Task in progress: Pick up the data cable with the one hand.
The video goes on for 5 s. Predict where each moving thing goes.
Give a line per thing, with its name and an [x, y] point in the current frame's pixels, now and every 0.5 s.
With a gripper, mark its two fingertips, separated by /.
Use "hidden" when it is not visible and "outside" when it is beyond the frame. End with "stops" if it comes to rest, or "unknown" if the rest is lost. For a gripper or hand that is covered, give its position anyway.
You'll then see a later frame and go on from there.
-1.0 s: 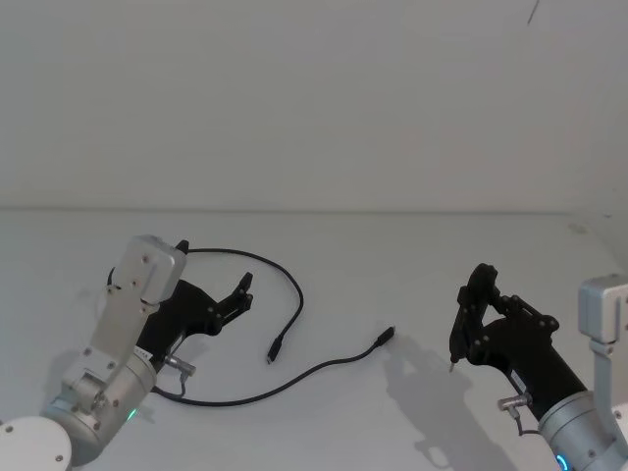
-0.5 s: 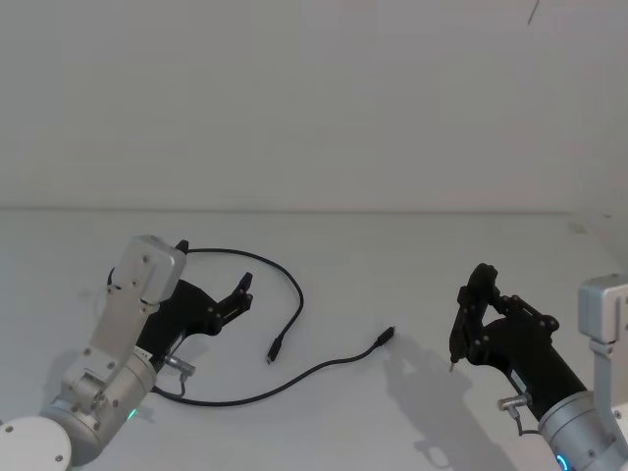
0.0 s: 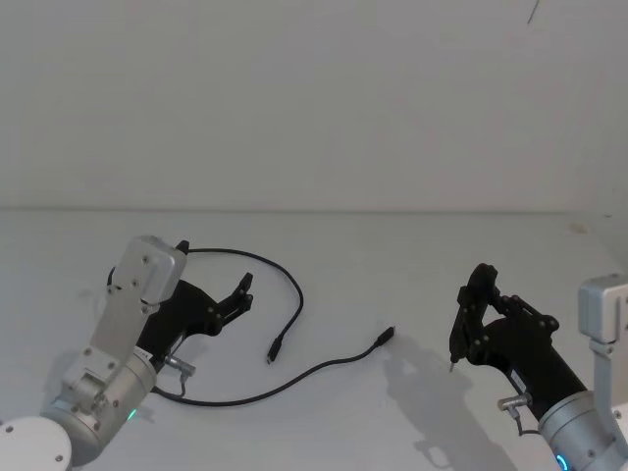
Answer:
black voltage tester pen: [470, 313] [470, 313] [470, 313] [470, 313] [470, 309] [470, 309] [470, 310] [470, 313] [469, 286] [468, 258] [448, 252]
robot's left gripper: [187, 240]/[249, 273] [206, 252]/[263, 291] [235, 281]/[282, 330] [256, 315]/[290, 369] [279, 319]/[310, 370] [297, 331]/[327, 380] [305, 344]/[327, 380] [312, 357]/[320, 370] [316, 359]/[318, 363] [306, 349]/[307, 353] [301, 344]/[302, 349]
robot's right gripper: [465, 292]/[484, 287] [465, 292]/[484, 287] [465, 292]/[484, 287] [465, 292]/[484, 287] [465, 292]/[484, 287] [465, 292]/[484, 287] [465, 292]/[484, 287] [465, 292]/[484, 287] [466, 276]/[484, 272] [464, 236]/[482, 231] [451, 221]/[469, 216]

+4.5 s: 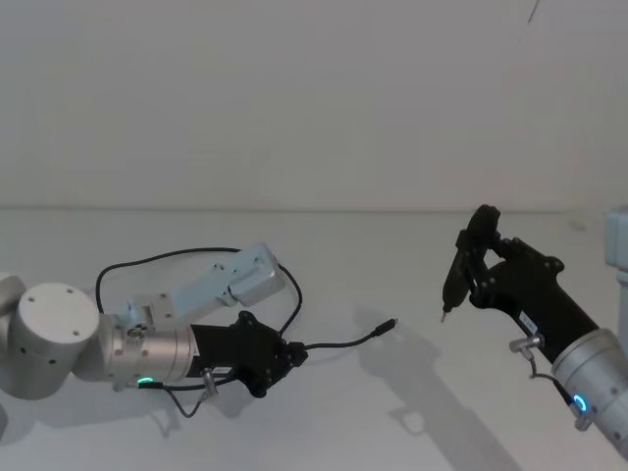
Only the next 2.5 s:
black voltage tester pen: [468, 258] [448, 252] [429, 246] [419, 246] [414, 249] [414, 250]
robot's right gripper: [464, 236]/[482, 231] [451, 221]/[469, 216] [424, 223]/[441, 217] [415, 223]/[432, 218] [410, 226]/[426, 221] [409, 227]/[425, 222]

